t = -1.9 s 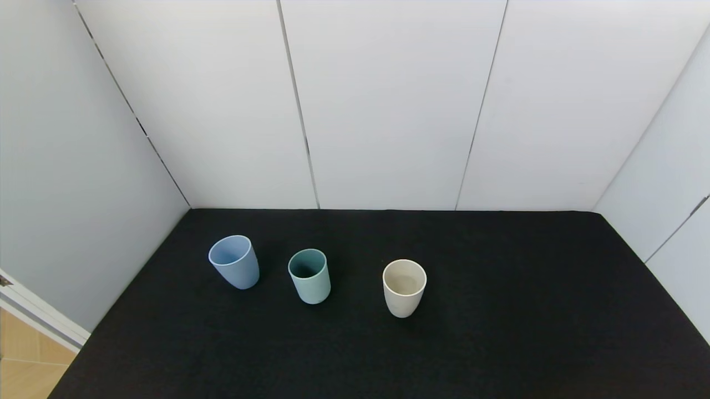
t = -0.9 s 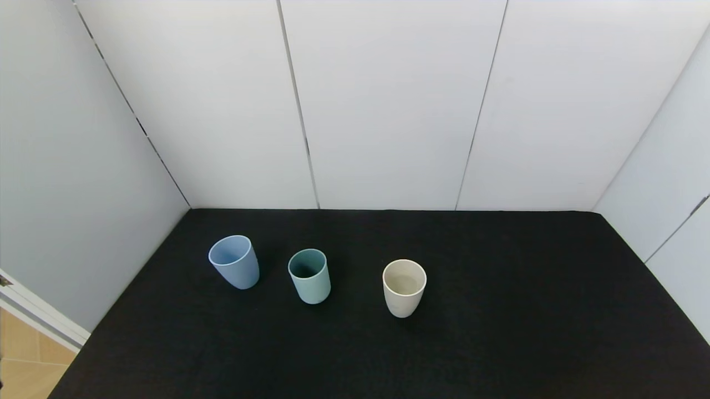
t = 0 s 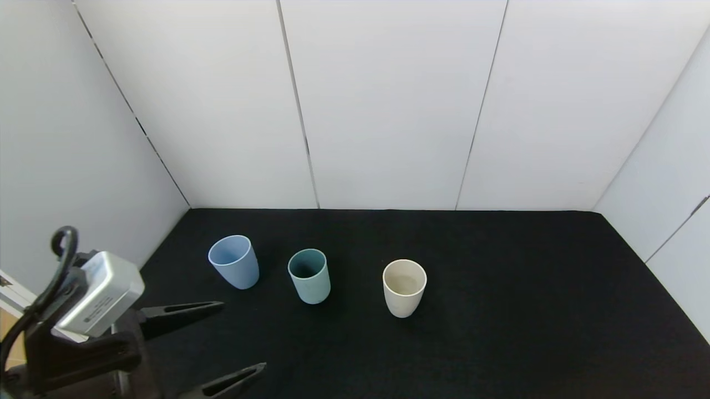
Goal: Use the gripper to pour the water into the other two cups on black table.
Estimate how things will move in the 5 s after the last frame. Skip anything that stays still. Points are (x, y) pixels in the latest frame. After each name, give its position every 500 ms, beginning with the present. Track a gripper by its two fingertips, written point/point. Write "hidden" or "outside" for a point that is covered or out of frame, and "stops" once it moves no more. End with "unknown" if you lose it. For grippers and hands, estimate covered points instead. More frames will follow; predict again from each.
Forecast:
cream cup: (404, 288) (404, 288) (404, 288) (404, 288) (404, 288) (404, 288) (404, 288) (403, 286) (402, 279) (391, 256) (346, 217)
robot's left gripper: (222, 307)/(263, 359) (285, 298)/(324, 340) (331, 284)/(370, 321) (356, 289)/(393, 324) (369, 289)/(406, 324) (376, 281)/(413, 313) (376, 277)/(413, 306) (385, 278)/(412, 299) (387, 273)/(414, 294) (375, 252)/(403, 272) (329, 209)/(361, 226)

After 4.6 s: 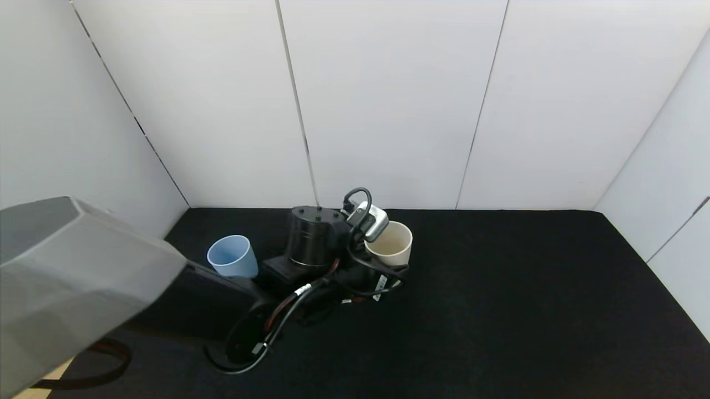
cream cup: (388, 252) (333, 210) (241, 191) (180, 196) (152, 218) (150, 237) (156, 241) (161, 244) (167, 244) (173, 241) (181, 239)
robot's left gripper: (370, 245)/(398, 264) (314, 201)/(347, 218) (222, 185)/(257, 199) (154, 190)/(194, 205) (132, 216)/(171, 232) (129, 231)/(165, 251) (139, 234)/(171, 257) (143, 236)/(171, 262) (148, 233)/(173, 260) (151, 231)/(173, 260) (161, 229)/(179, 259)

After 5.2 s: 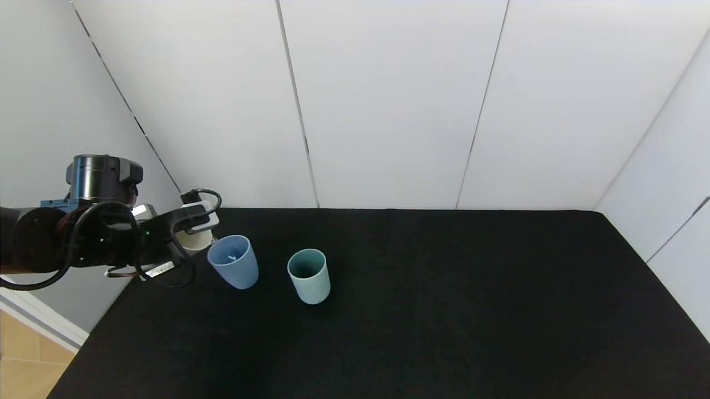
cream cup: (184, 238) (190, 235) (191, 234) (191, 237) (191, 249) (212, 254) (241, 254) (259, 251) (267, 247) stops
robot's left gripper: (162, 226)/(178, 258) (168, 223)/(182, 256) (170, 222)/(183, 254) (171, 223)/(190, 253) (173, 241)/(195, 270) (196, 237)/(216, 270) (226, 238)/(244, 273) (241, 235)/(256, 268) (248, 228)/(259, 262) stops

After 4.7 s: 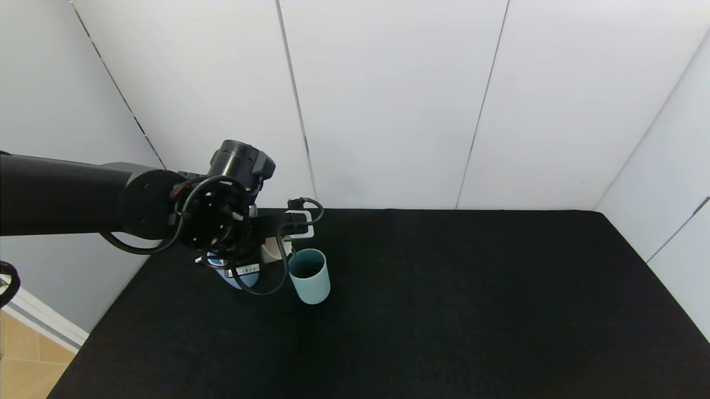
cream cup: (266, 245) (269, 246) (270, 246) (270, 250) (287, 246) (315, 251) (344, 281) (345, 307) (346, 314) (343, 320) (342, 322)
robot's left gripper: (249, 225)/(254, 261) (254, 225)/(258, 261) (254, 226)/(258, 262) (253, 235)/(265, 270) (252, 226)/(277, 253) (301, 244)/(332, 266) (327, 275)/(357, 296) (328, 302)/(358, 321) (329, 312)/(358, 330) (325, 311)/(359, 332) (321, 307)/(361, 332)

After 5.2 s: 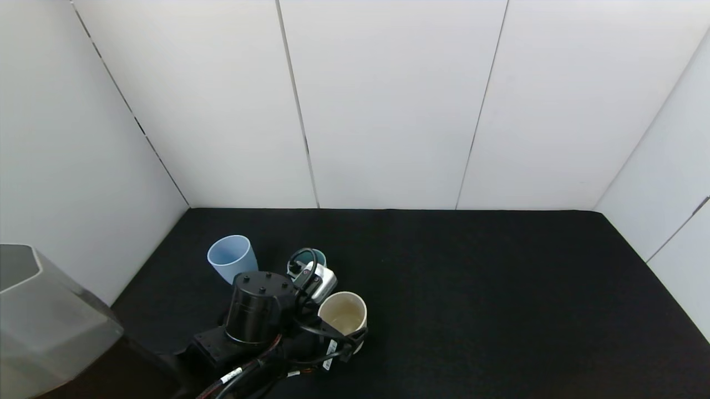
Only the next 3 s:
robot's left gripper: (319, 303)/(360, 329) (305, 299)/(350, 329) (257, 288)/(309, 321) (169, 289)/(230, 323) (46, 329)/(121, 363) outside outside

